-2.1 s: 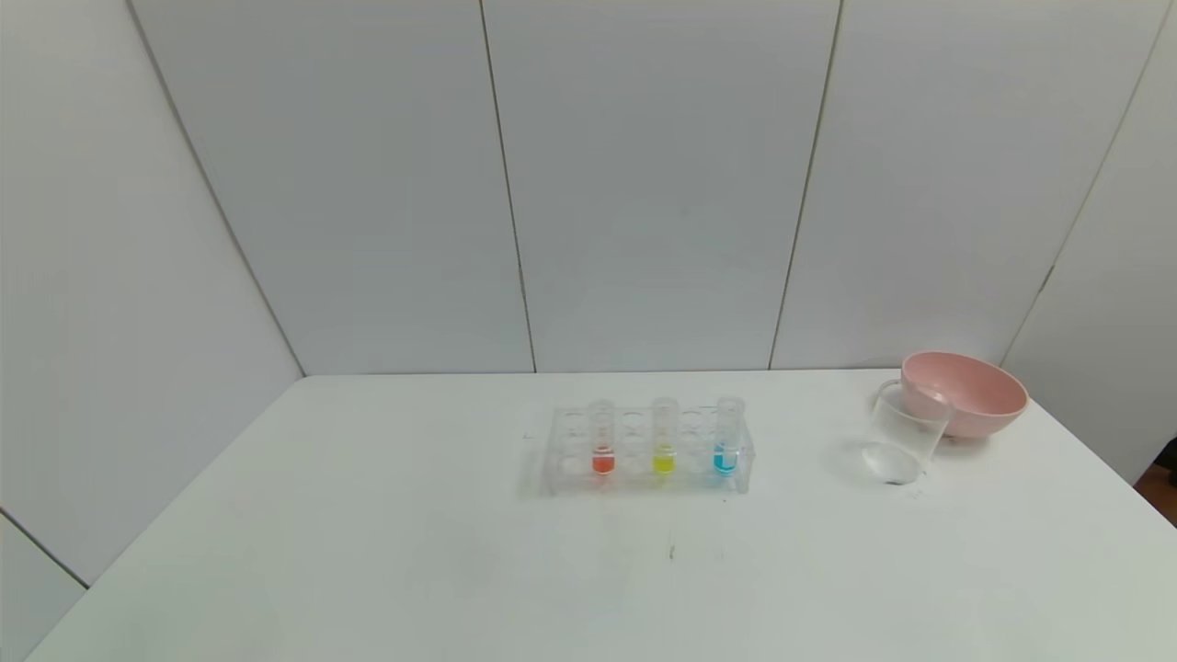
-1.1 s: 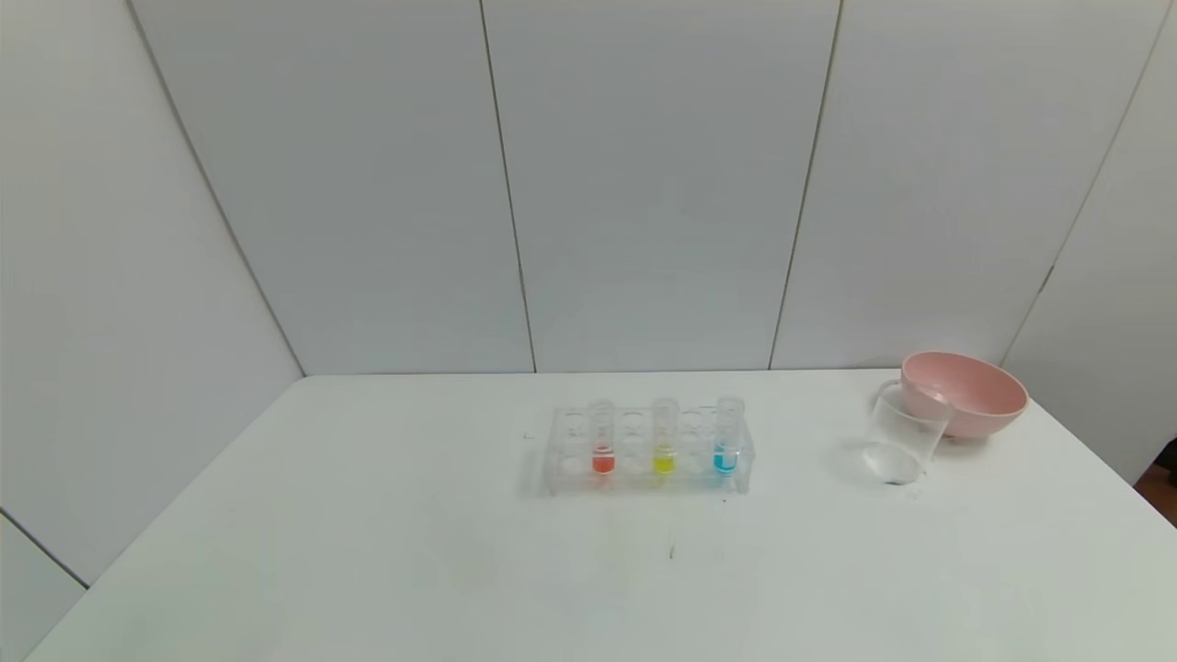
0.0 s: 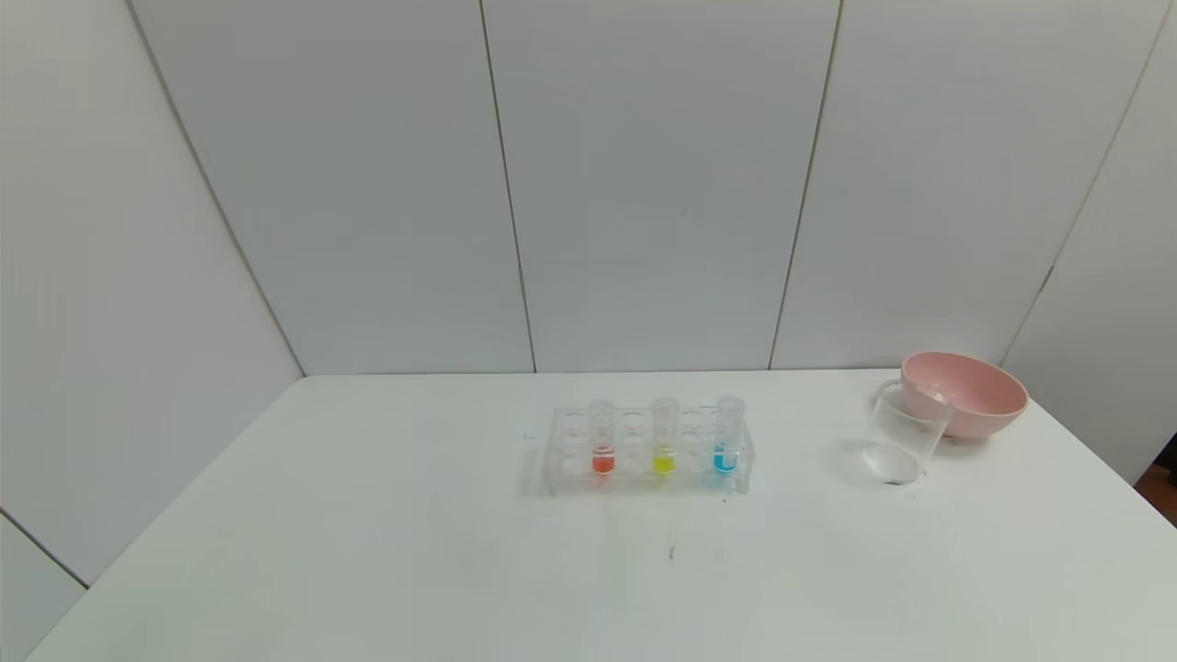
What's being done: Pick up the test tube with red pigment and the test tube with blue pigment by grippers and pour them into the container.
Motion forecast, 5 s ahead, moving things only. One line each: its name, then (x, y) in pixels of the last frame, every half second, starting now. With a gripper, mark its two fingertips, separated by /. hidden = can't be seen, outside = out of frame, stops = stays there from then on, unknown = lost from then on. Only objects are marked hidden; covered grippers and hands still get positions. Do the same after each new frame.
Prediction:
robot's right gripper: outside (1077, 415)/outside (873, 432)/(970, 419) (714, 515)/(824, 490) (615, 565)/(721, 529) (576, 564)/(675, 526) (561, 528)/(650, 496) (551, 474)/(633, 447) (553, 439)/(631, 414) (555, 425)/(629, 402) (582, 420)/(613, 410)

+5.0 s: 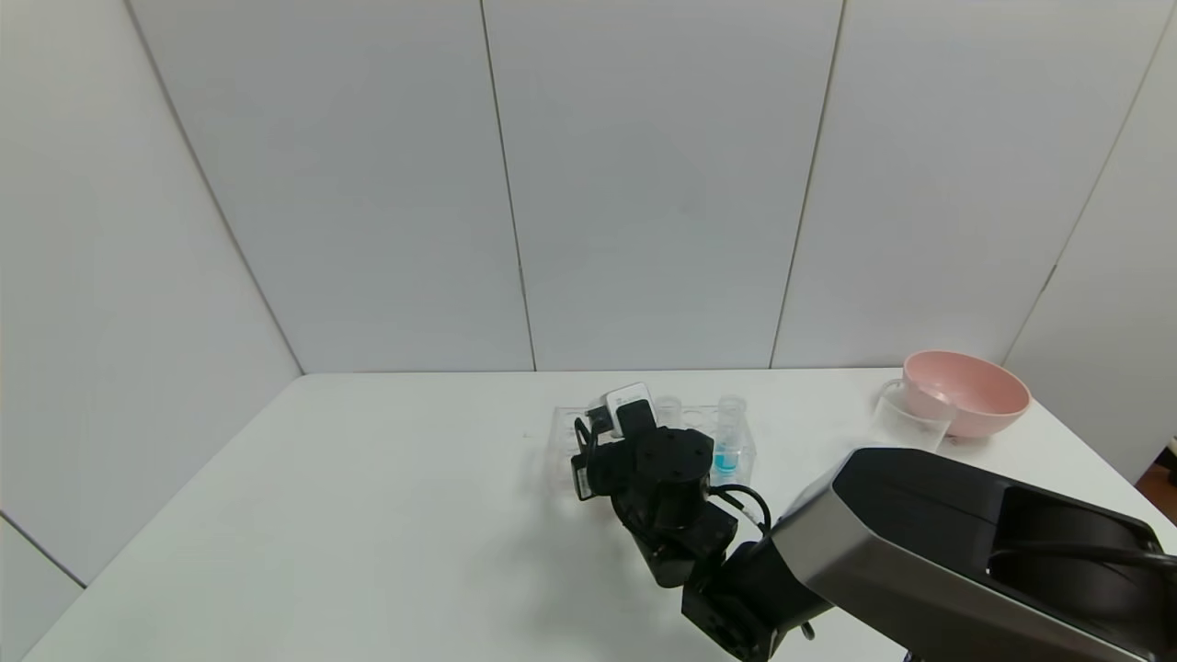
test tube with red pigment: (603, 441) (603, 438) (602, 409) (608, 399) (646, 430) (786, 417) (961, 390) (1047, 359) (1023, 353) (1017, 348) (988, 353)
robot's right gripper: (582, 420)/(613, 410) (589, 415)/(609, 408) (586, 386)/(609, 379) (588, 374)/(611, 367) (608, 407)/(630, 394) (780, 406)/(795, 392) (967, 382)/(976, 369) (1033, 341)/(1040, 332) (1002, 341)/(1013, 330) (990, 339)/(1000, 324) (954, 352)/(961, 336)

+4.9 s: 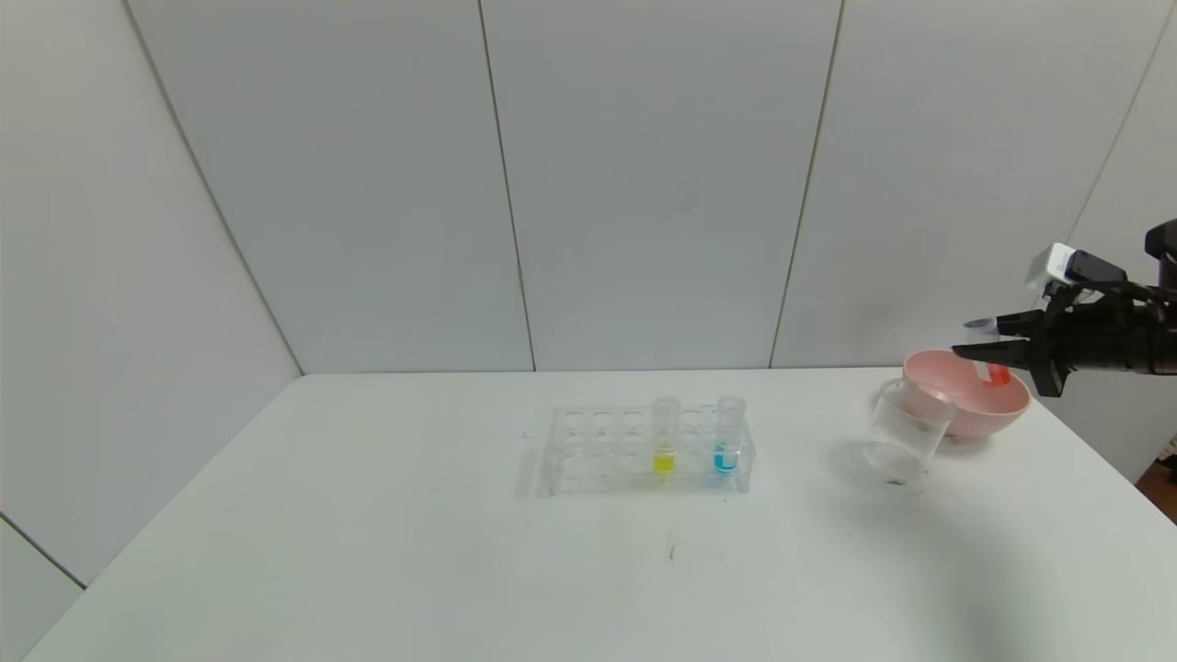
test tube with red pigment: (988, 351) (989, 363) (1007, 367) (1014, 370) (1005, 371) (1002, 371) (1002, 369) (1005, 365) (1008, 360) (986, 359) (967, 354)
robot's right gripper: (959, 347)/(966, 330) (957, 365)/(962, 347) (975, 370)/(977, 351) (987, 380)/(988, 361) (980, 385)/(979, 364) (976, 387)/(973, 367) (975, 389)/(972, 368) (981, 383)/(976, 362) (982, 377)/(976, 355) (948, 367)/(947, 346) (932, 352)/(939, 336)

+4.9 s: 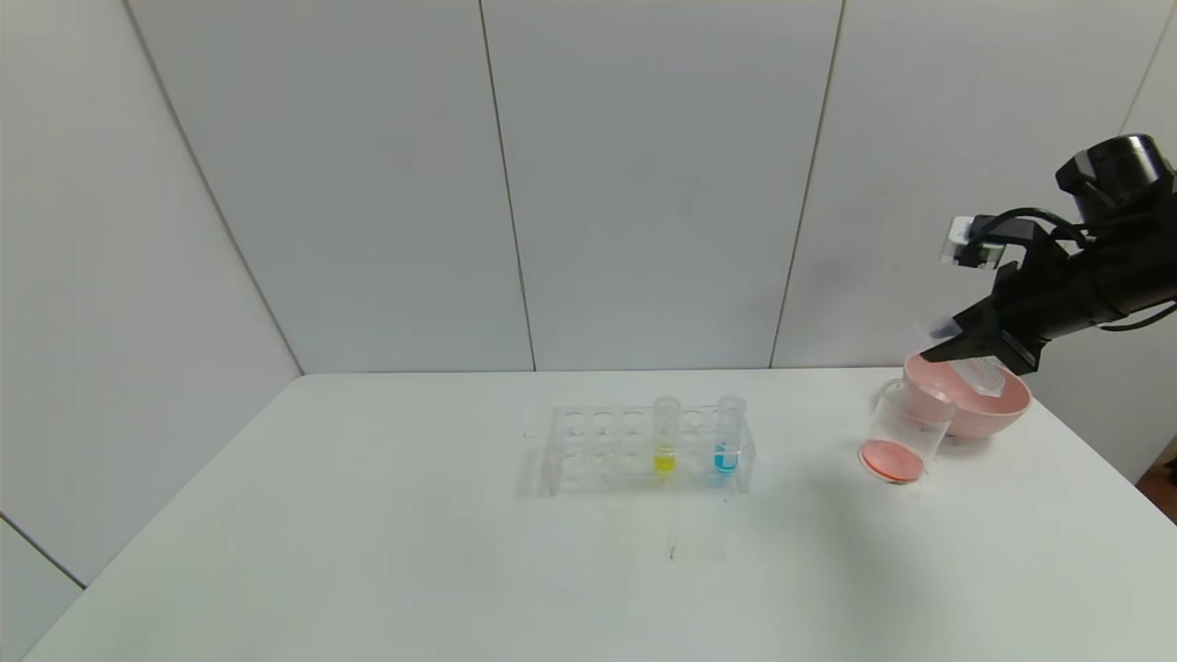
test tube with red pigment: (967, 359) (967, 324) (991, 324) (981, 336) (970, 349) (960, 362) (957, 379) (954, 395) stops
robot's right gripper: (931, 354)/(936, 338) (939, 305)/(953, 295) (973, 302)/(990, 296) (978, 313)/(995, 310) (974, 312)/(991, 311) (954, 324)/(987, 322) (944, 319)/(994, 316) (945, 335)/(1005, 329) (906, 385)/(980, 377) (811, 416)/(897, 407) (726, 450)/(812, 436)

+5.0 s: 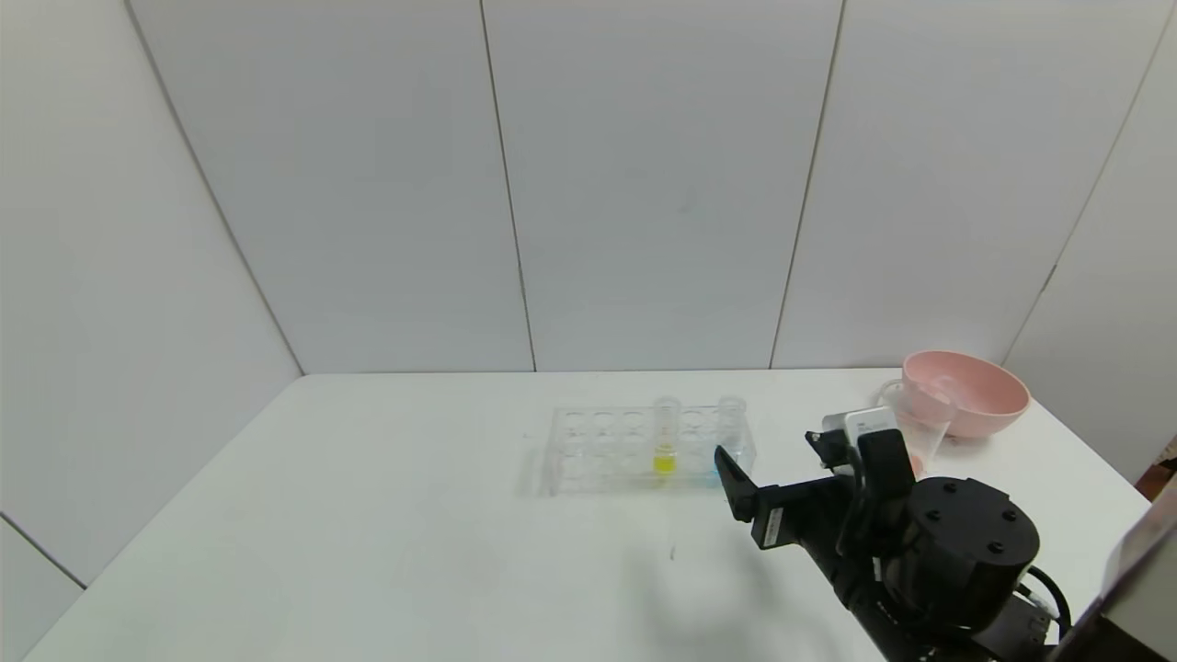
test tube with blue pigment: (728, 440) (728, 440) (728, 440) (728, 440) (729, 437) (733, 420) (739, 393) (765, 393) (912, 402) (1021, 373) (1057, 356)
robot's right gripper: (726, 450)/(812, 436) (709, 446)/(792, 433) (704, 417)/(780, 405) (706, 415)/(765, 404) (728, 411)/(748, 407) (730, 392)/(750, 388) (735, 364)/(756, 359) (755, 369)/(774, 362) (902, 375)/(915, 367) (1063, 346)/(1071, 337) (1059, 328)/(1072, 323)

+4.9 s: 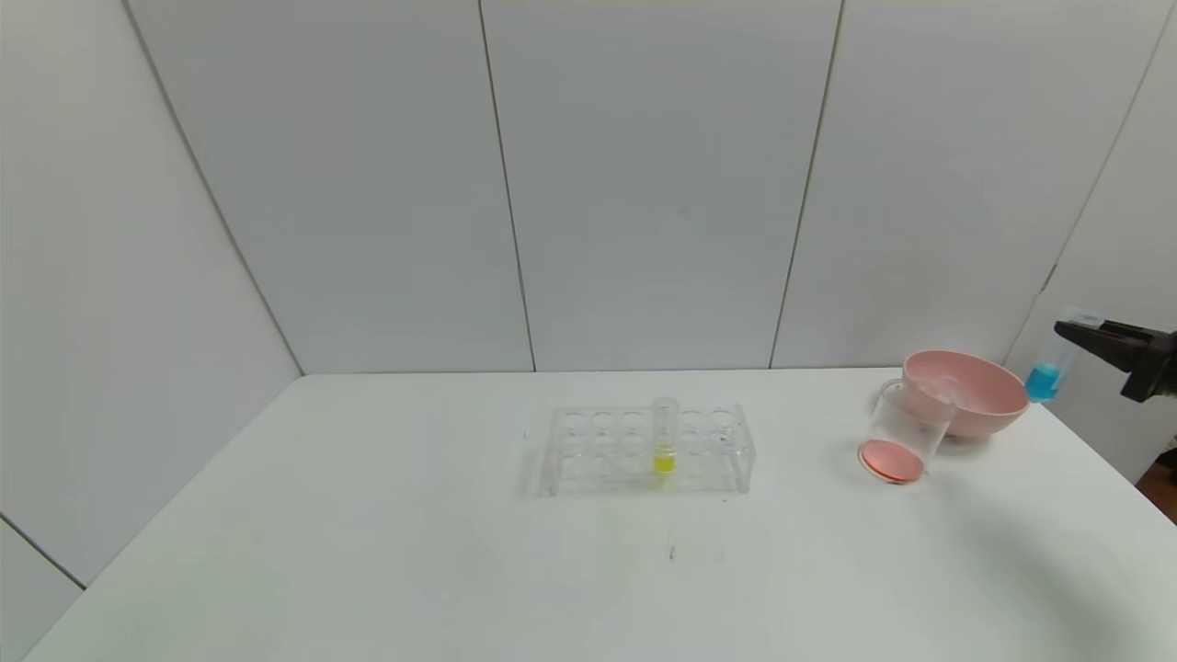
test tube with blue pigment: (1061, 355) (1032, 366) (1006, 363) (1034, 389) (1041, 399) (1017, 384) (1007, 380) (999, 377) stops
robot's right gripper: (1063, 327)/(1075, 322) (1032, 342)/(1041, 336) (999, 333)/(1006, 325) (1013, 379)/(1016, 365) (1016, 389)/(1019, 374) (992, 379)/(994, 363) (964, 370)/(966, 353) (958, 373)/(958, 354) (959, 382)/(957, 363) stops

